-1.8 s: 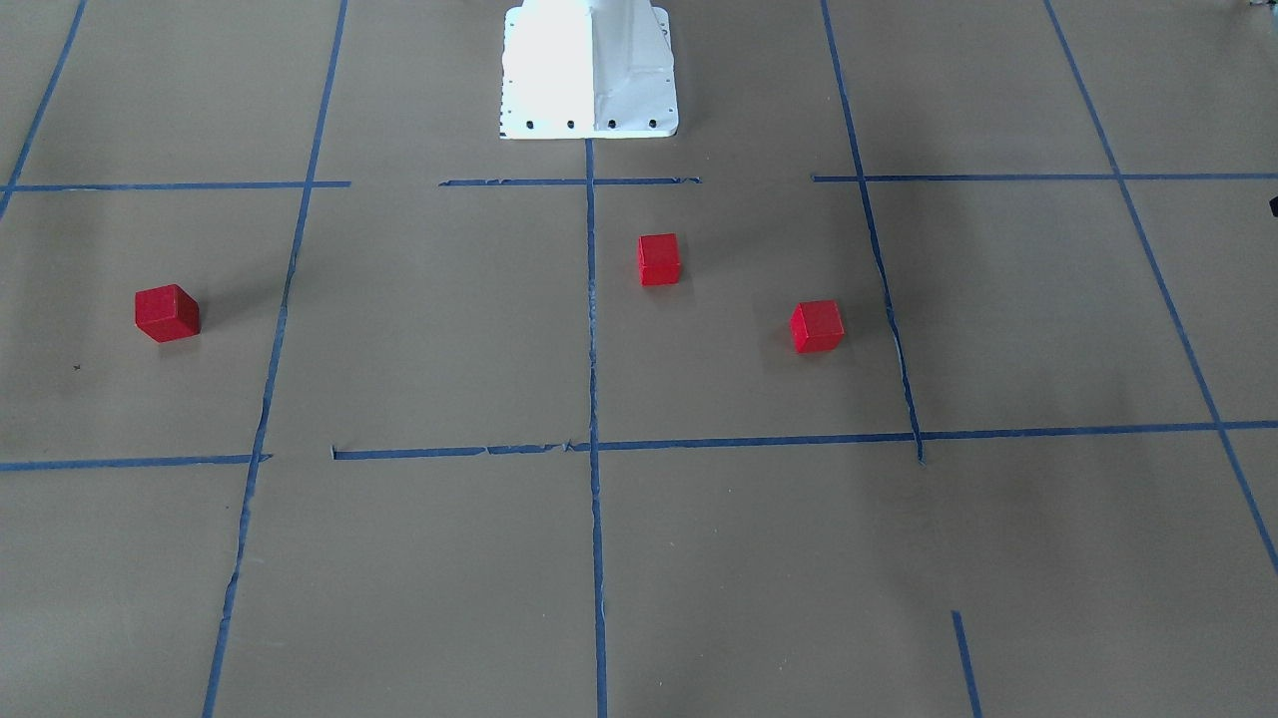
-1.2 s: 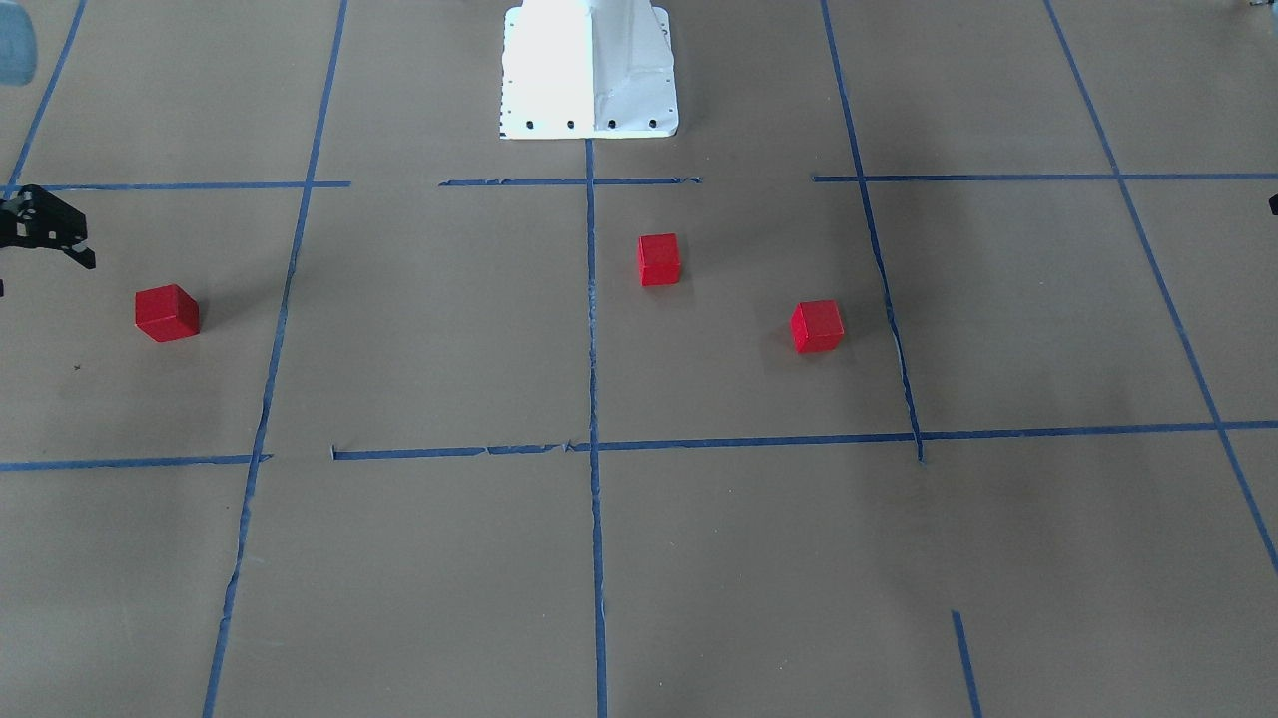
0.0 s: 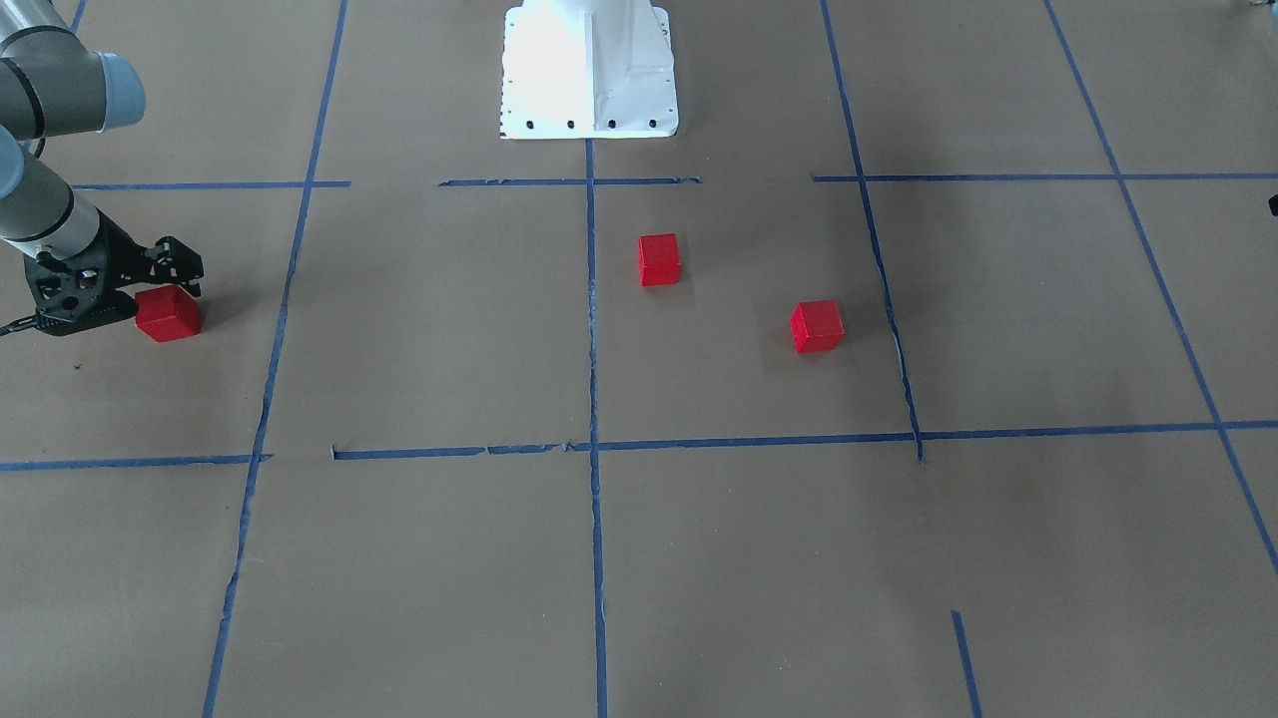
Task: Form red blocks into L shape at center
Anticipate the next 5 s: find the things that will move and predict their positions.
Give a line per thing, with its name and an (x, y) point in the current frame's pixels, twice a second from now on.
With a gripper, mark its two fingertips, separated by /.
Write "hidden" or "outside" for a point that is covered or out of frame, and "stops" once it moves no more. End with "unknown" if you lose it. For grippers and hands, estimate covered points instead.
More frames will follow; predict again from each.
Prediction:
red cube: (168, 313) (190, 316) (211, 319) (385, 317) (515, 314) (544, 312) (574, 310) (588, 307) stops
robot's right gripper: (194, 293)/(122, 311) (196, 302)/(148, 314) (245, 307)/(203, 318) (415, 302)/(371, 309) (559, 305)/(518, 308) (606, 297)/(566, 298) (604, 301)/(565, 302) (605, 301)/(566, 302) (610, 298)/(572, 300) (614, 302)/(576, 304) (629, 295)/(572, 299)

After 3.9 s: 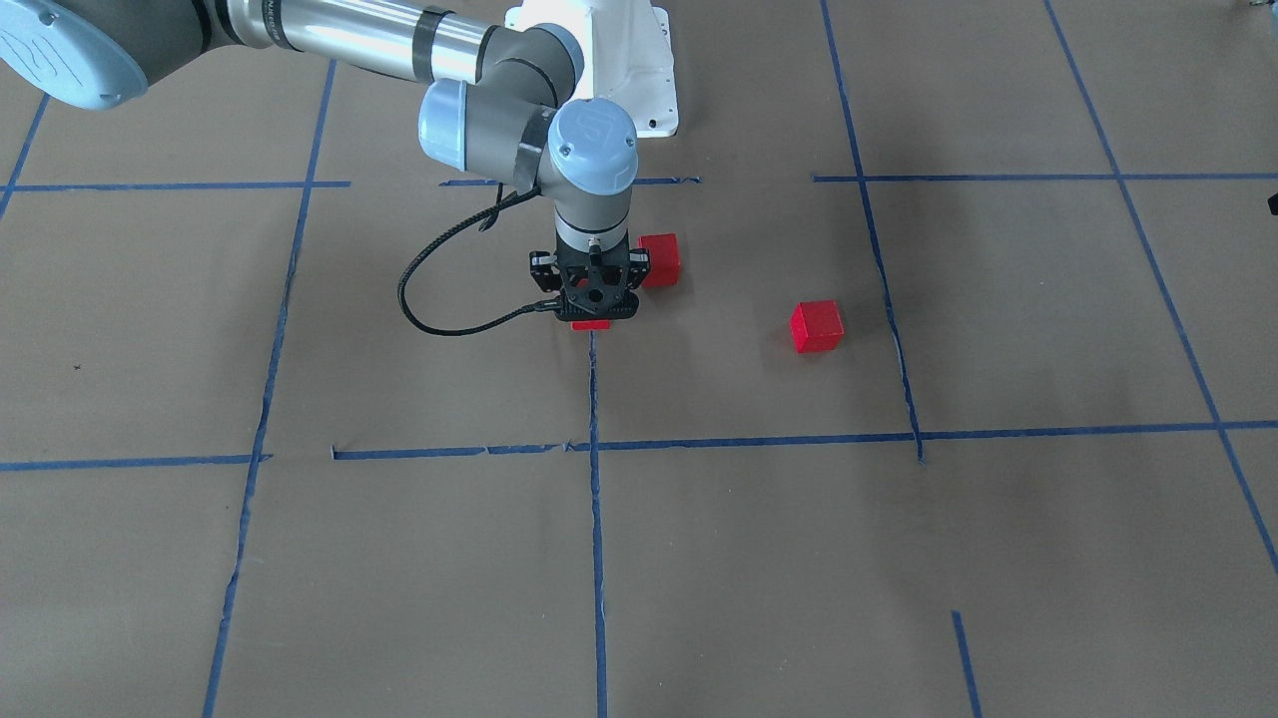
robot's left gripper: outside/(1275, 205) outside/(1275, 206) outside/(1275, 206) outside/(1275, 205) outside/(1276, 203) outside/(1266, 219) (1159, 245)/(1080, 225) (954, 225)/(882, 208) (816, 223)/(747, 220) (741, 239)/(676, 246) (703, 252)/(639, 261)
robot's right gripper: (609, 298)/(570, 300) (614, 302)/(575, 304) (621, 298)/(576, 301) (636, 293)/(567, 298) (558, 344)/(478, 351) (316, 425)/(222, 445) (17, 410)/outside outside outside stops

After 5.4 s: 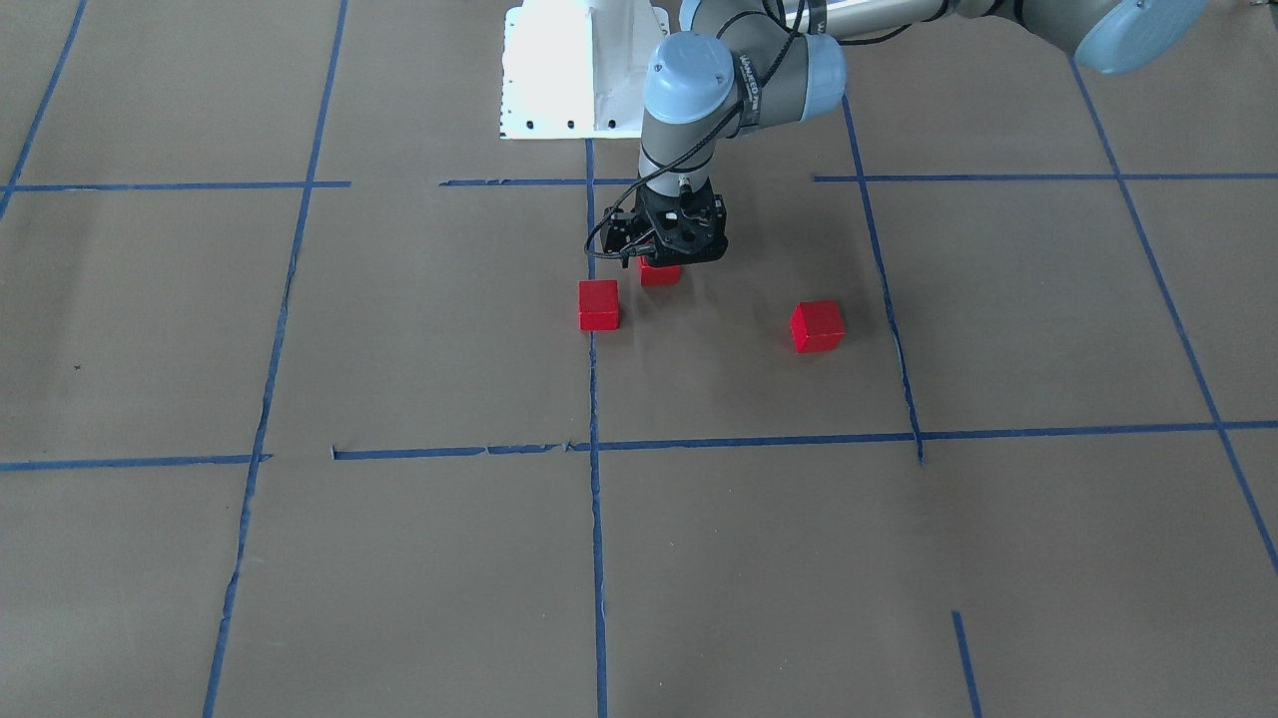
red cube: (659, 259) (666, 270) (674, 280) (681, 291) (647, 320) (613, 349) (598, 355) (595, 350) (596, 348) stops
robot's left gripper: (690, 256)/(627, 265) (684, 261)/(632, 268) (676, 265)/(639, 269) (697, 290)/(657, 293) (670, 333)/(628, 335) (626, 358)/(583, 362) (616, 357)/(575, 360) (616, 353)/(575, 356) stops

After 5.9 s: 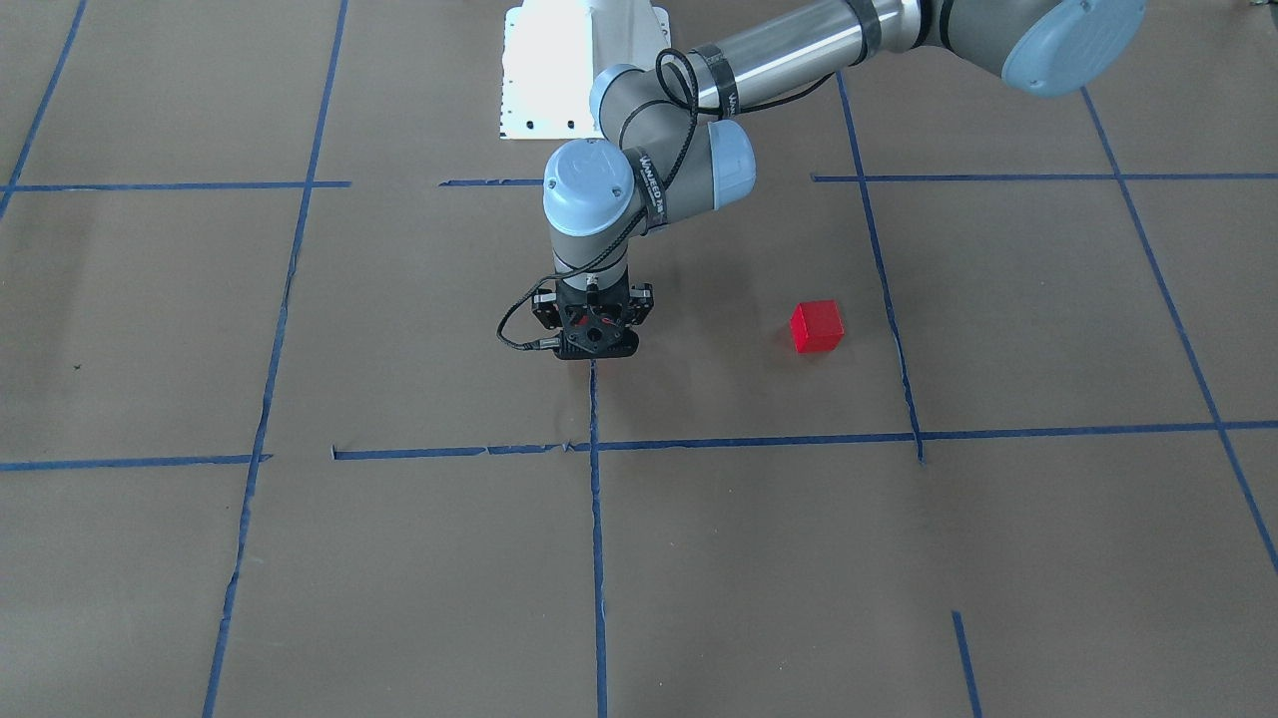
red cube: (817, 327) (817, 327) (817, 327) (817, 327) (817, 327) (817, 327) (817, 327) (817, 327) (808, 328) (779, 330) (750, 333)
robot's left gripper: (614, 335)/(575, 336) (616, 334)/(576, 336) (631, 332)/(567, 336) (664, 322)/(592, 329) (820, 298)/(748, 303) (870, 302)/(802, 305) (855, 310)/(789, 313) (850, 324)/(786, 327) (837, 331)/(791, 335) (812, 338)/(774, 347) (757, 329)/(736, 358)

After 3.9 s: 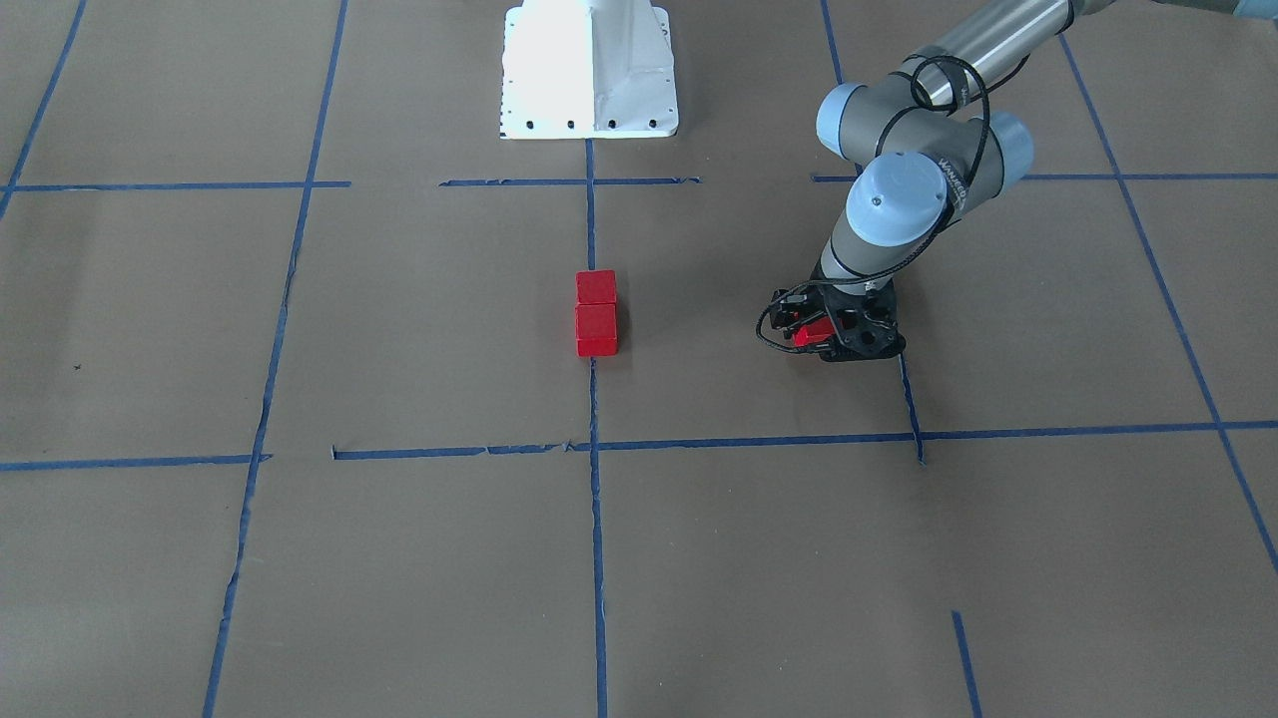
red cube: (817, 327) (788, 330) (759, 332) (724, 332) (687, 329) (650, 327) (640, 327) stops
robot's left gripper: (843, 330)/(789, 334) (823, 336)/(785, 341) (777, 334)/(749, 357) (706, 314)/(701, 349) (665, 325)/(668, 360) (647, 319)/(650, 354) (638, 318)/(640, 353) (637, 319)/(639, 354) stops

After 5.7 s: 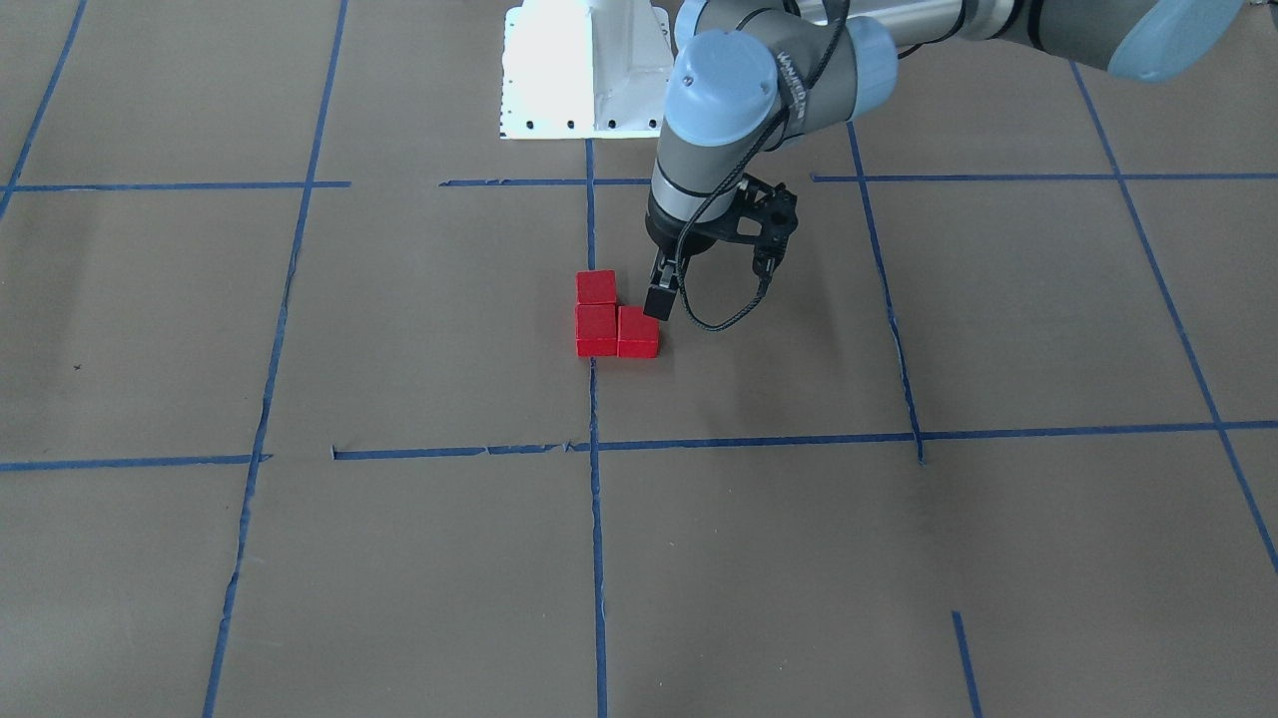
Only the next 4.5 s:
robot's left gripper: (678, 252)/(659, 314) (806, 255)/(762, 307) (1004, 291)/(936, 317) (1228, 298)/(1143, 300) outside outside outside stops

